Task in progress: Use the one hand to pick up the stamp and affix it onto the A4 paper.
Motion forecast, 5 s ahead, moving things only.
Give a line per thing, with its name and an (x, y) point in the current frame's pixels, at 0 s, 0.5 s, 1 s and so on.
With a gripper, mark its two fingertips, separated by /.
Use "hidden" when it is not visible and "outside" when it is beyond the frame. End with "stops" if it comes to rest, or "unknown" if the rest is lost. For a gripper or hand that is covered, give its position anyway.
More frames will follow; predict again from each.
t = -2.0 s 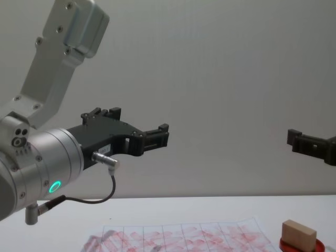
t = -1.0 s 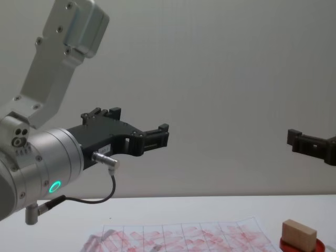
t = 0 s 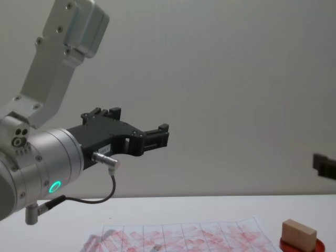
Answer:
wooden stamp: (299, 236) (299, 236) (299, 236) (299, 236) (300, 236) (297, 231) (273, 210) (239, 206) (232, 233) (240, 246) (251, 232)
gridded paper with red marks: (182, 241) (182, 241) (182, 241) (182, 241) (182, 241) (182, 241) (182, 241) (182, 241) (182, 242) (185, 243) (192, 237)
round red ink pad: (302, 246) (302, 246) (302, 246) (302, 246) (302, 246) (302, 246) (302, 246) (302, 246) (302, 246) hidden (311, 243)
right gripper: (317, 161)/(335, 151) (312, 203)/(335, 192) (296, 228)/(334, 217) (291, 233)/(322, 224) (289, 235)/(308, 229) (287, 231)/(302, 227) (265, 209)/(279, 205) (231, 205)/(245, 201) (224, 234)/(238, 230) (232, 249)/(246, 245) (243, 233)/(257, 228)

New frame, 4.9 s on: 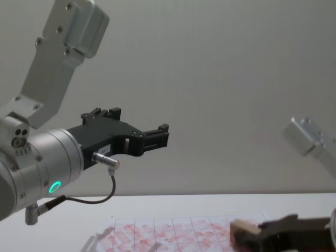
wooden stamp: (245, 236) (274, 218) (303, 200) (325, 190) (323, 207) (322, 217) (321, 219) stops
right gripper: (237, 237)/(251, 232) (266, 218)/(279, 214) (295, 199)/(308, 196) (317, 188)/(330, 185) (315, 207)/(328, 203) (313, 218)/(327, 214) (312, 220)/(327, 216) stops

